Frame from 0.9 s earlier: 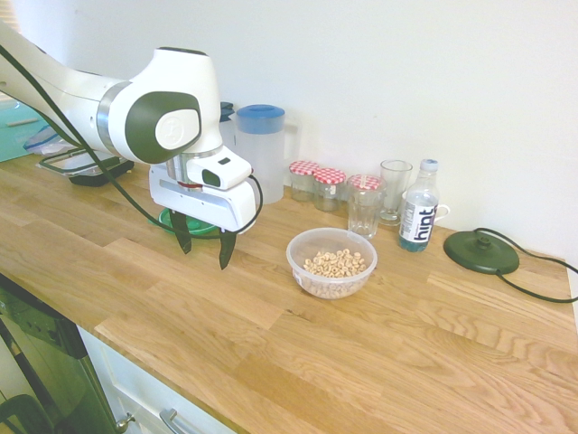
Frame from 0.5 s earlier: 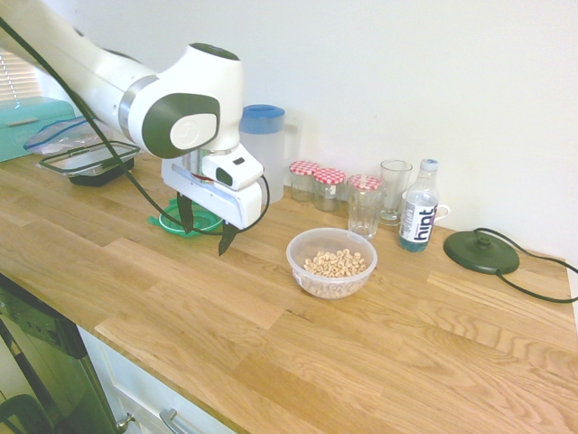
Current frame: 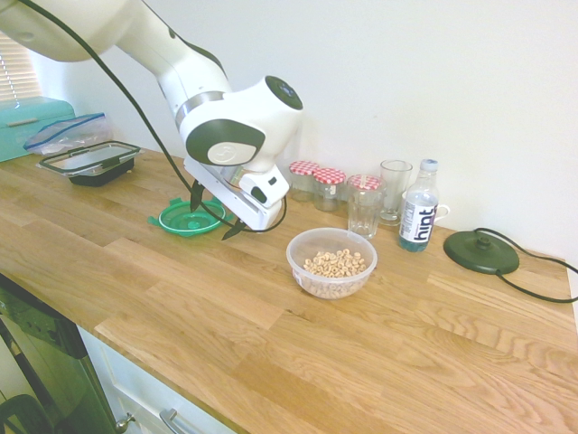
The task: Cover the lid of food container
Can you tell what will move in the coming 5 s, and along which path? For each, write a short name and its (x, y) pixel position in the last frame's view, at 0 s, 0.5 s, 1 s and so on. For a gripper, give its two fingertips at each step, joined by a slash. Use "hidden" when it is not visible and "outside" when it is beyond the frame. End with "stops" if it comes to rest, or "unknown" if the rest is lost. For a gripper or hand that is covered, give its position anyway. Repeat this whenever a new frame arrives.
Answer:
green plastic lid: (191, 218) (191, 218) (191, 218) (191, 217) (190, 217) (187, 217) (183, 219) (210, 189) (236, 159) (326, 178) (362, 185)
gripper: (226, 238)/(198, 212) (235, 240)/(210, 214) (226, 232)/(203, 207) (212, 229)/(193, 201) (212, 230)/(197, 207) (207, 230)/(200, 220) (204, 229)/(203, 228) (209, 206)/(208, 205) (255, 148)/(254, 148) (342, 145)/(341, 146) (371, 142)/(370, 143)

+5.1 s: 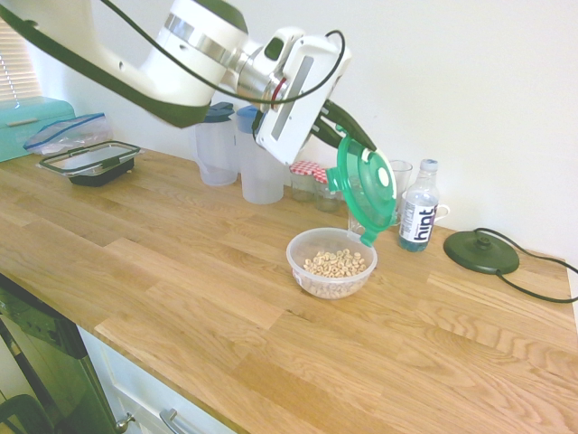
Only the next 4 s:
green plastic lid: (366, 185) (360, 217) (344, 224) (343, 228) (341, 228) (339, 232) (331, 235) (329, 240) (327, 246)
gripper: (370, 144)/(369, 146) (355, 178)/(354, 180) (336, 187)/(336, 189) (333, 196)/(333, 197) (331, 195)/(331, 197) (328, 198)/(327, 199) (319, 201)/(317, 210) (308, 202)/(297, 224) (307, 194)/(279, 220)

